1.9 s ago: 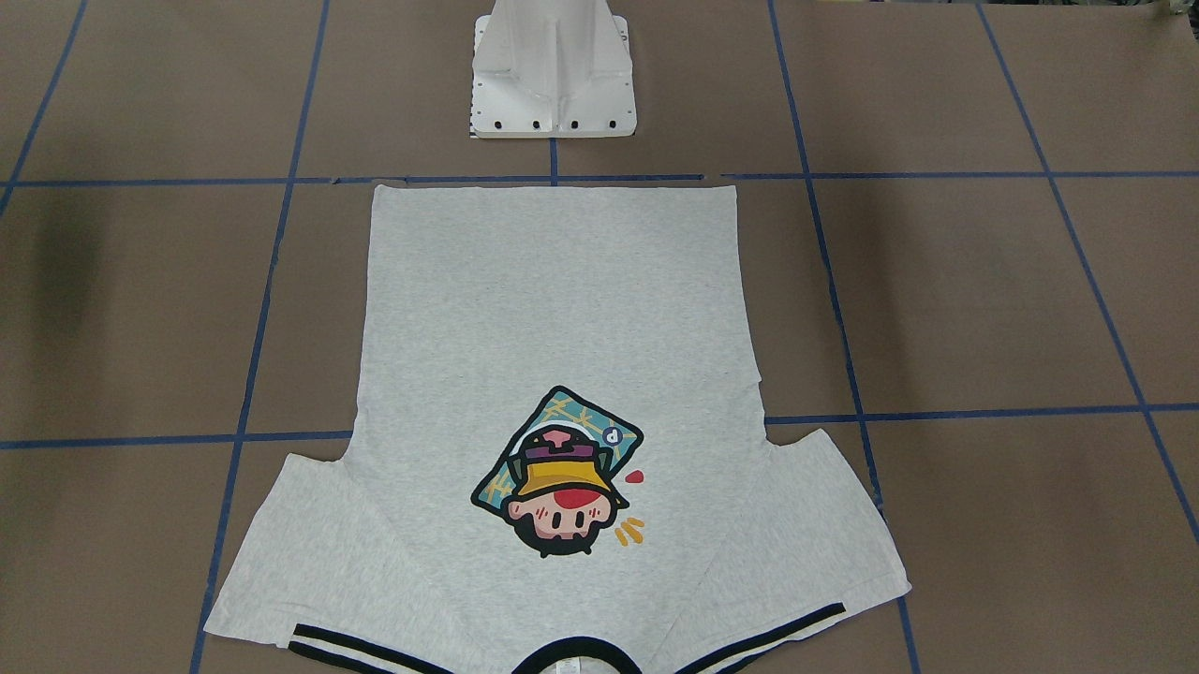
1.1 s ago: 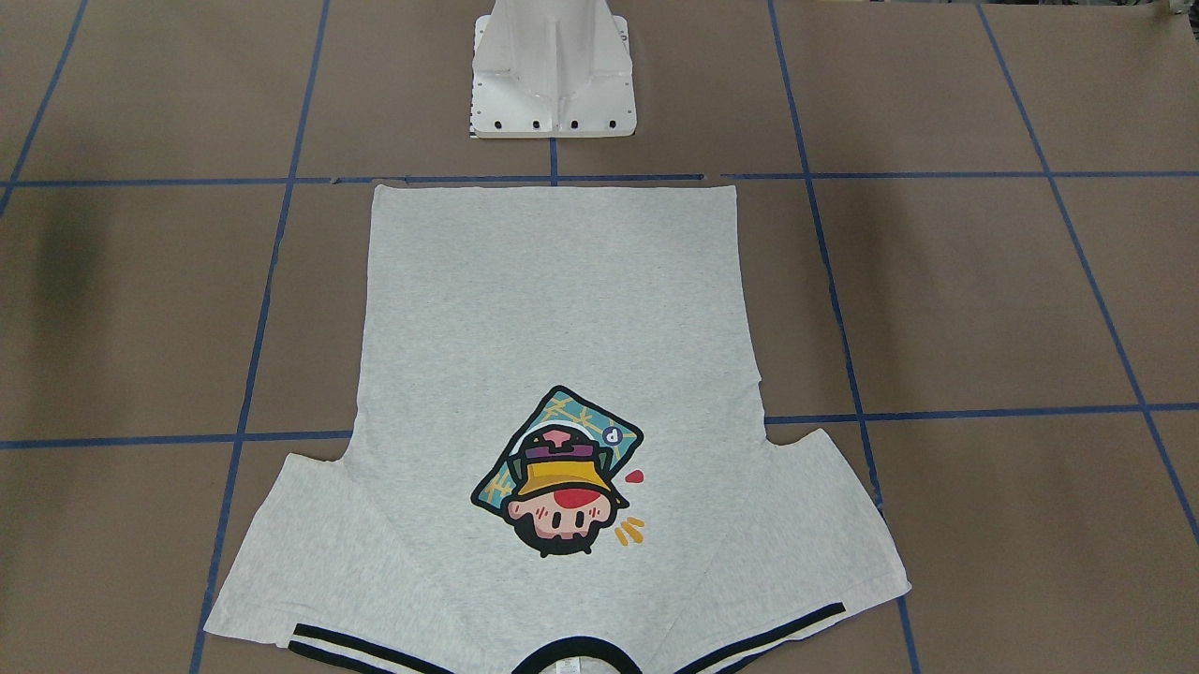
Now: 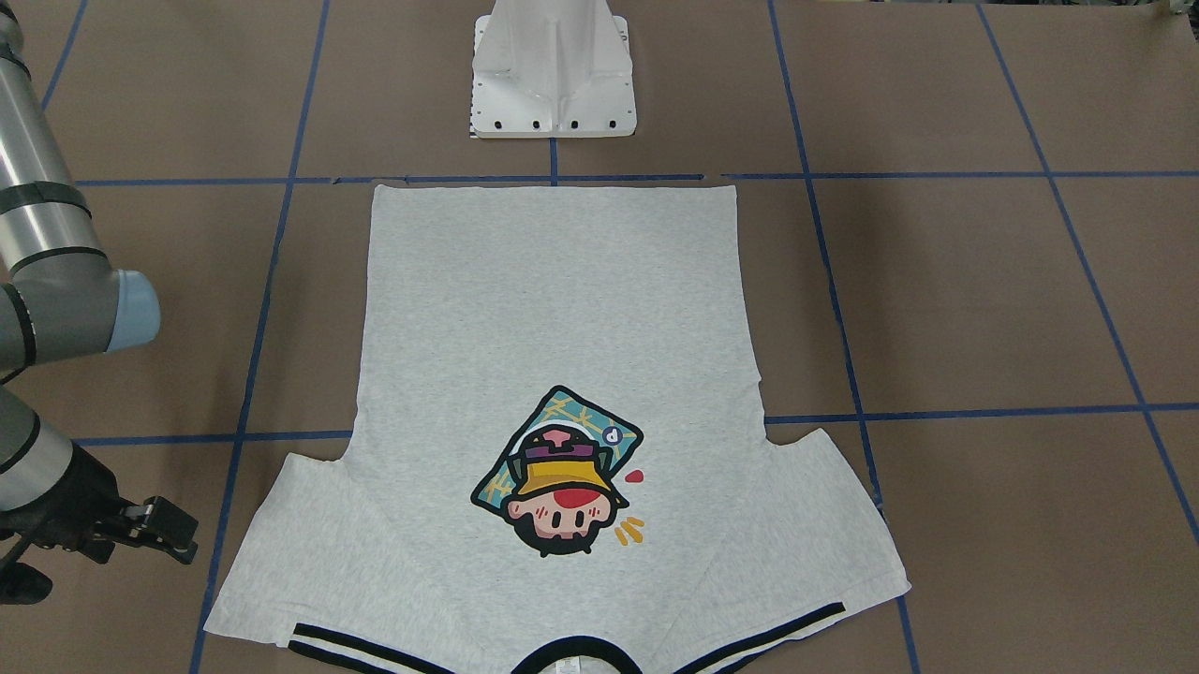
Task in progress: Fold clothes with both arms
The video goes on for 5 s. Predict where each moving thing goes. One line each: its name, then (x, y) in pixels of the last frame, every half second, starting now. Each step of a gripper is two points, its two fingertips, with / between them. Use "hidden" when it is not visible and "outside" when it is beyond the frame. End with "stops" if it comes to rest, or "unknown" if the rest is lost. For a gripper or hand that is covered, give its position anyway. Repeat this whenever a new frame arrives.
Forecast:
robot's left gripper: outside outside outside outside outside outside outside outside outside/(1178, 293) (1146, 361)/(1080, 338) (1023, 455)/(960, 441)
robot's right gripper: (189, 557)/(112, 556) (227, 634)/(161, 621) (242, 636)/(187, 624) (227, 635)/(224, 634) (315, 611)/(314, 611) (412, 592)/(411, 592) (417, 617)/(416, 617) (418, 625)/(411, 622) (458, 613)/(391, 605) (431, 520)/(351, 521) (343, 403)/(270, 415)

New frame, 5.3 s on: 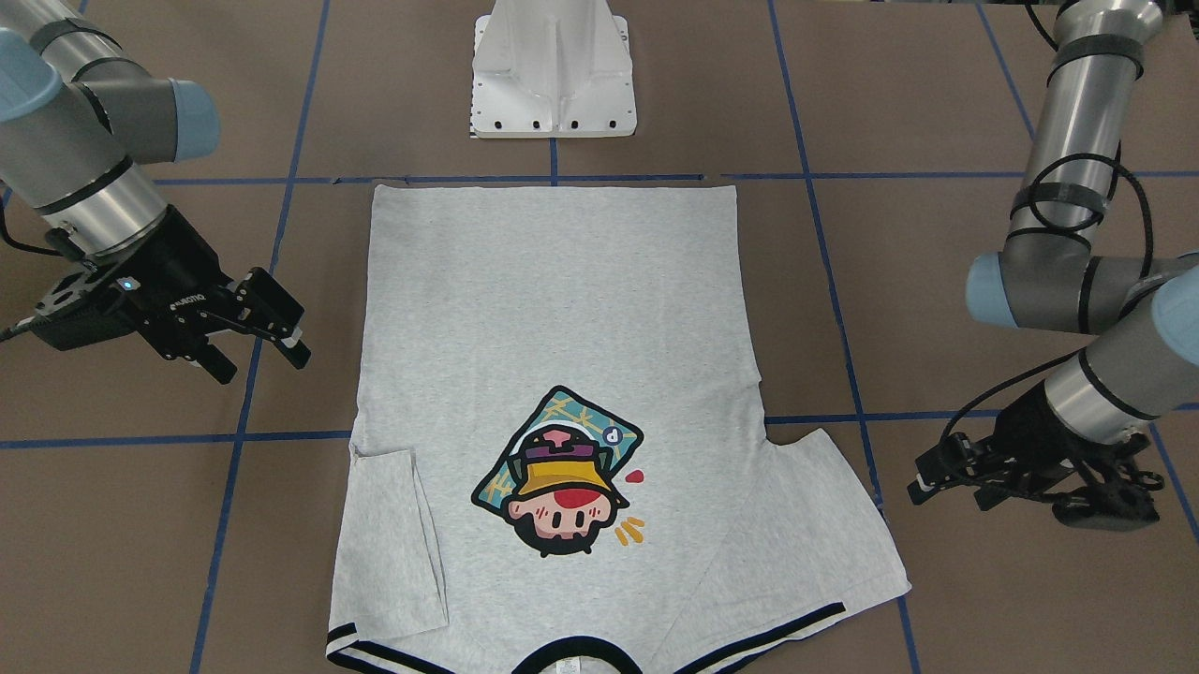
robot's left gripper: (978, 504)/(915, 497) (946, 571)/(892, 572) (930, 576)/(890, 578) (915, 580)/(893, 581) (897, 588)/(896, 588) (832, 590)/(832, 590) (743, 597)/(742, 597) (716, 602)/(715, 602) (706, 581)/(657, 581) (715, 511)/(663, 503) (766, 343)/(721, 329)
robot's right gripper: (303, 364)/(234, 379) (236, 354)/(169, 365) (225, 361)/(158, 370) (222, 363)/(156, 371) (220, 364)/(154, 372) (222, 363)/(155, 372) (220, 364)/(153, 372) (220, 366)/(153, 374) (224, 367)/(157, 375) (270, 351)/(202, 350) (351, 275)/(293, 263)

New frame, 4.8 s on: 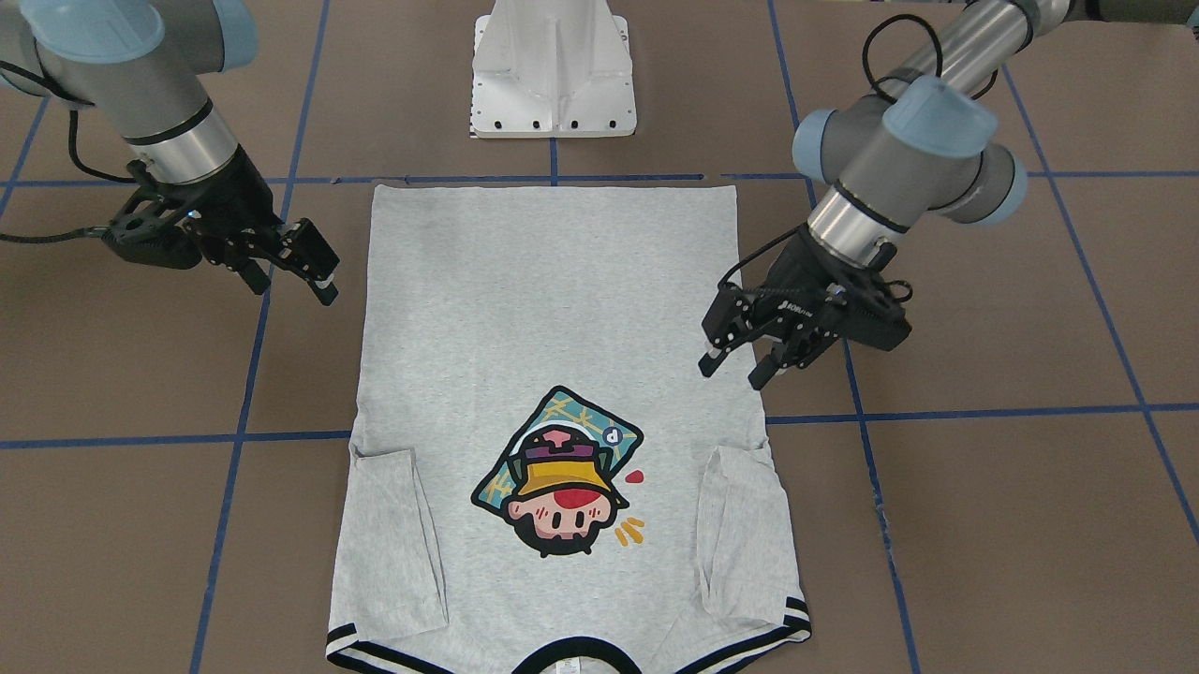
robot's left gripper: (748, 393)/(702, 381) (789, 285)/(743, 271) (791, 279)/(742, 264) (787, 278)/(739, 264) (789, 278)/(740, 263) (789, 277)/(740, 263) (790, 276)/(740, 261) (776, 254)/(730, 245) (758, 213)/(719, 217) (750, 179)/(713, 191) (745, 179)/(711, 191)
robot's right gripper: (329, 301)/(267, 292) (380, 225)/(332, 206) (385, 205)/(346, 183) (403, 195)/(368, 175) (407, 196)/(377, 178) (397, 196)/(381, 186) (388, 190)/(388, 190) (387, 178)/(387, 178) (393, 170)/(393, 170) stops

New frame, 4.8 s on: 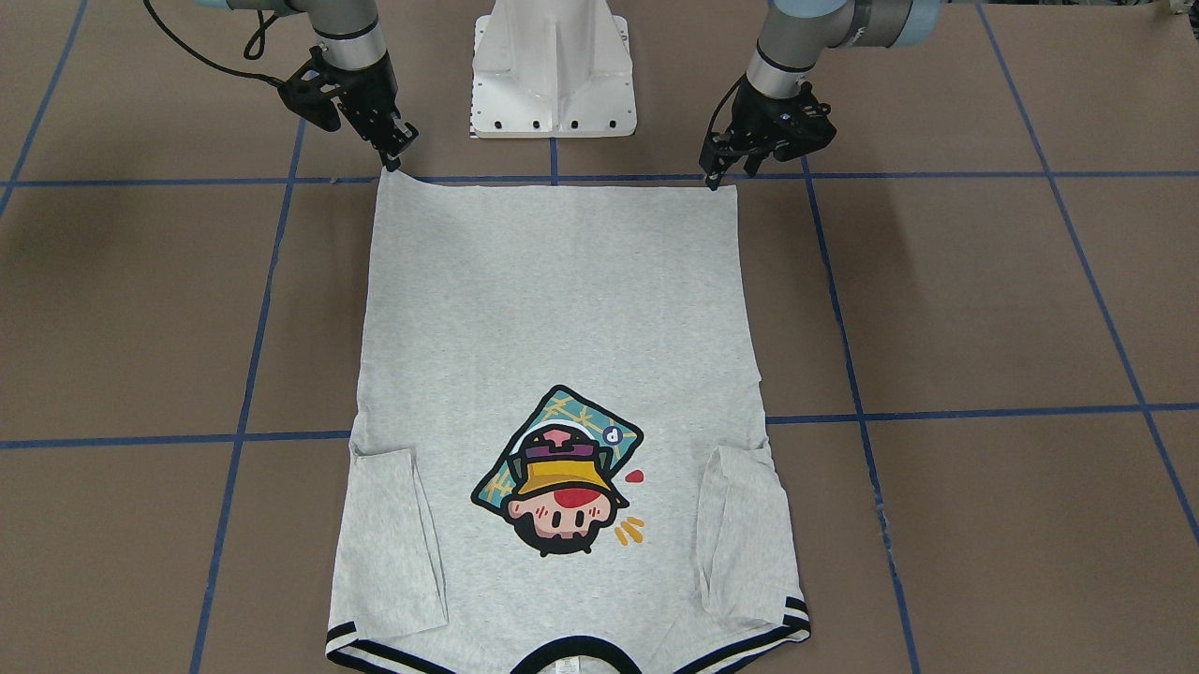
grey cartoon-print T-shirt: (564, 436) (564, 436) (564, 436) (564, 436) (560, 412) (557, 386) (556, 383) (559, 404) (562, 426) (563, 436) (564, 446)
robot's left gripper: (746, 177)/(710, 189) (744, 184)/(714, 195) (739, 189)/(716, 197) (737, 191)/(719, 198) (720, 186)/(719, 186) (695, 133)/(694, 133) (679, 69)/(679, 69) (700, 108)/(699, 108) (731, 249)/(730, 249) (759, 343)/(758, 343) (787, 407)/(786, 407)
robot's right gripper: (393, 170)/(393, 170) (393, 170)/(393, 170) (393, 170)/(393, 170) (394, 170)/(394, 170) (393, 169)/(393, 169) (393, 135)/(393, 135) (391, 110)/(391, 110) (363, 162)/(363, 162) (350, 264)/(350, 264) (312, 380)/(312, 380) (318, 476)/(318, 476)

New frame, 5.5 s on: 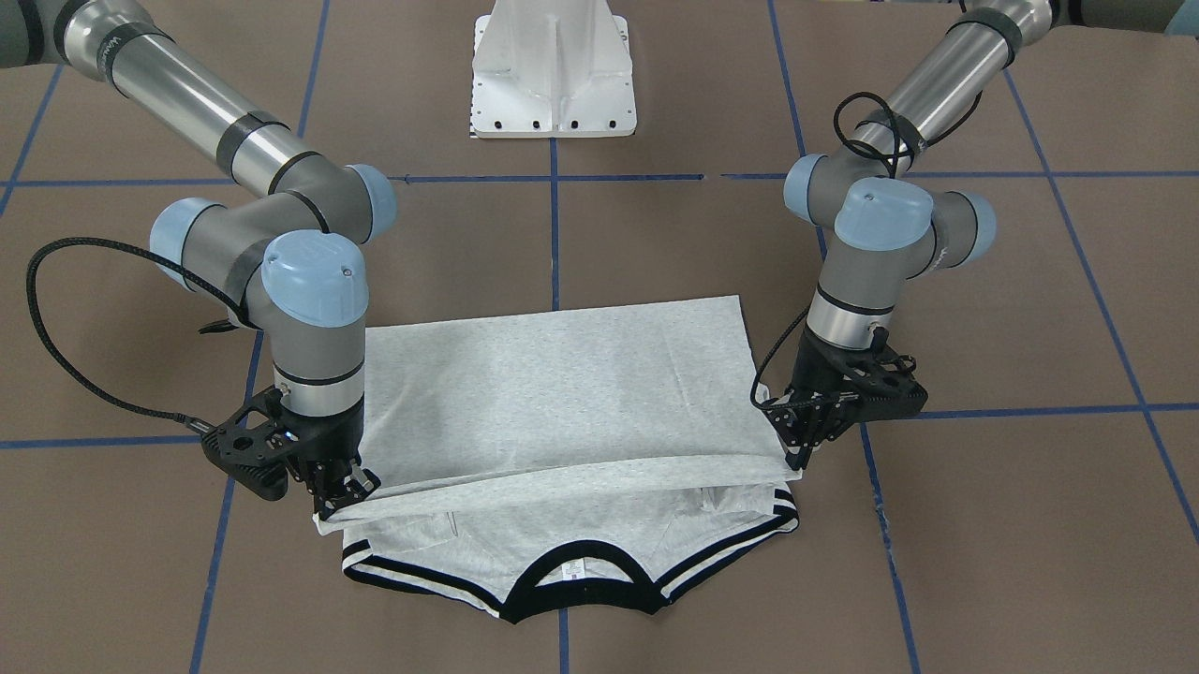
grey cartoon-print T-shirt: (566, 457) (564, 458) (563, 458) (562, 459) (562, 459) (562, 459) (562, 459) (562, 459) (551, 444) (535, 416) (502, 325)
robot's left gripper: (795, 466)/(794, 466) (809, 483)/(804, 483) (824, 486)/(808, 488) (831, 483)/(815, 484) (837, 485)/(822, 487) (839, 487)/(823, 488) (838, 486)/(823, 488) (841, 485)/(826, 487) (841, 484)/(825, 486) (823, 460)/(808, 461) (767, 377)/(754, 377)
robot's right gripper: (326, 512)/(326, 512) (331, 519)/(329, 518) (363, 502)/(317, 474) (348, 399)/(299, 367) (374, 365)/(332, 331) (378, 361)/(338, 329) (379, 358)/(342, 328) (373, 349)/(356, 336) (358, 332)/(357, 331) (354, 268)/(353, 267) (391, 120)/(390, 119)

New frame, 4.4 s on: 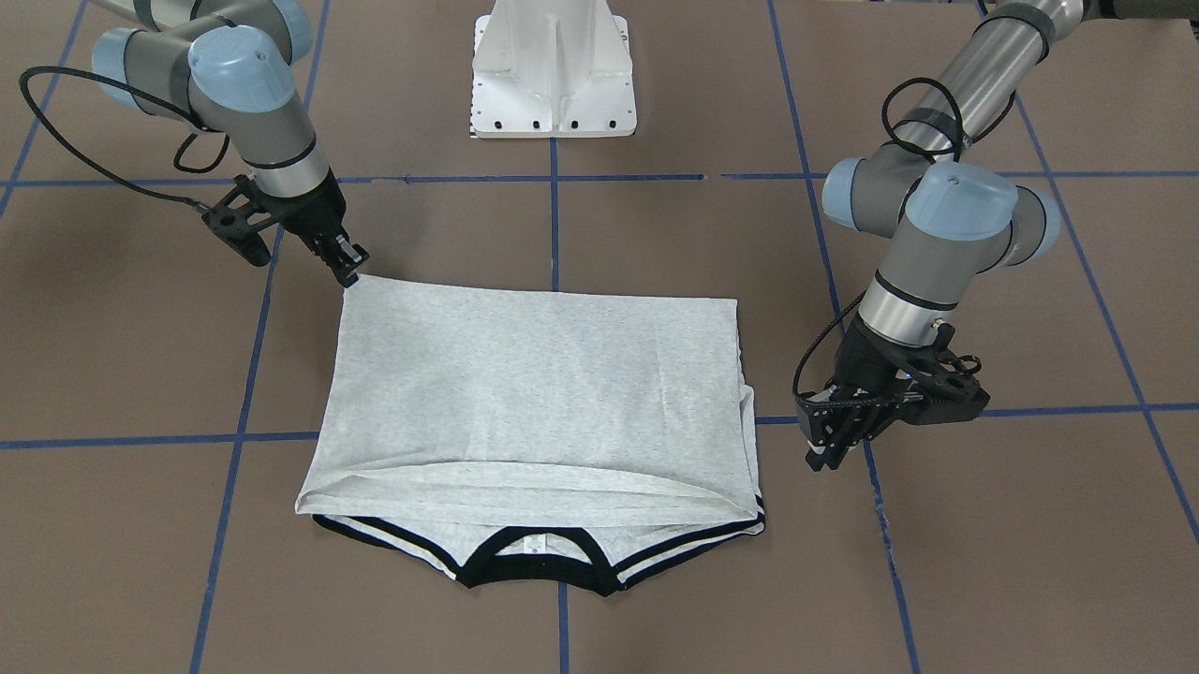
grey cartoon-print T-shirt: (540, 429) (506, 336) (493, 300) (482, 270) (476, 253) (476, 253) (477, 253) (482, 256) (487, 258) (498, 269) (548, 329)
robot's left gripper: (827, 467)/(812, 468) (773, 387)/(759, 386) (740, 342)/(724, 342) (716, 320)/(695, 321) (713, 271)/(689, 275) (708, 248)/(682, 254) (698, 245)/(672, 251) (695, 247)/(674, 253) (693, 255)/(682, 259) (711, 281)/(711, 281) (751, 386)/(750, 386)
robot's right gripper: (351, 283)/(350, 282) (387, 141)/(386, 140) (403, 45)/(396, 41) (426, 60)/(380, 30) (435, 143)/(384, 110) (438, 189)/(387, 162) (438, 200)/(387, 173) (439, 200)/(387, 173) (439, 198)/(387, 171) (435, 205)/(384, 176) (428, 224)/(378, 194)

